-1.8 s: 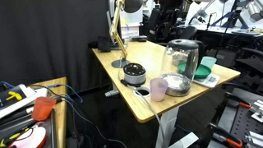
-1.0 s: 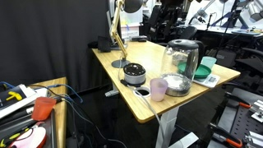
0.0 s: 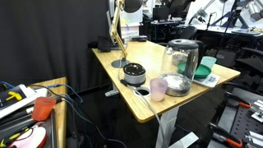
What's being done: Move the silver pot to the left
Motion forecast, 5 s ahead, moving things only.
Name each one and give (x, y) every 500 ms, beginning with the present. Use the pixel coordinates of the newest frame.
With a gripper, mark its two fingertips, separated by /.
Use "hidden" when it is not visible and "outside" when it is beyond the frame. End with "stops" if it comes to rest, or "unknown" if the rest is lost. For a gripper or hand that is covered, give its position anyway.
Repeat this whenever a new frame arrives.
gripper: (182, 9)/(169, 7) (194, 16)/(179, 14) (194, 16)/(180, 14) (195, 23)/(182, 20) (190, 30)/(177, 28) (190, 30)/(176, 28) (189, 36)/(175, 35) (183, 48)/(170, 46) (178, 53)/(167, 51) (175, 59)/(164, 58) (172, 59)/(164, 57)

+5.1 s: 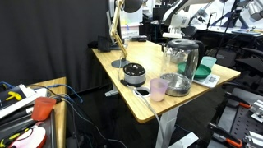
silver pot: (178, 57) (177, 55) (176, 53) (172, 54) (169, 55) (165, 56) (162, 62) (162, 64) (161, 65) stops
gripper: (172, 58)/(165, 57) (170, 56)/(168, 56) (170, 54)/(169, 53) (166, 51)/(165, 51) (160, 57)/(160, 57) (156, 60)/(156, 60) (154, 65)/(154, 65) (155, 68)/(154, 68) (155, 69)/(155, 70) (155, 70)/(154, 70) (157, 69)/(152, 73)

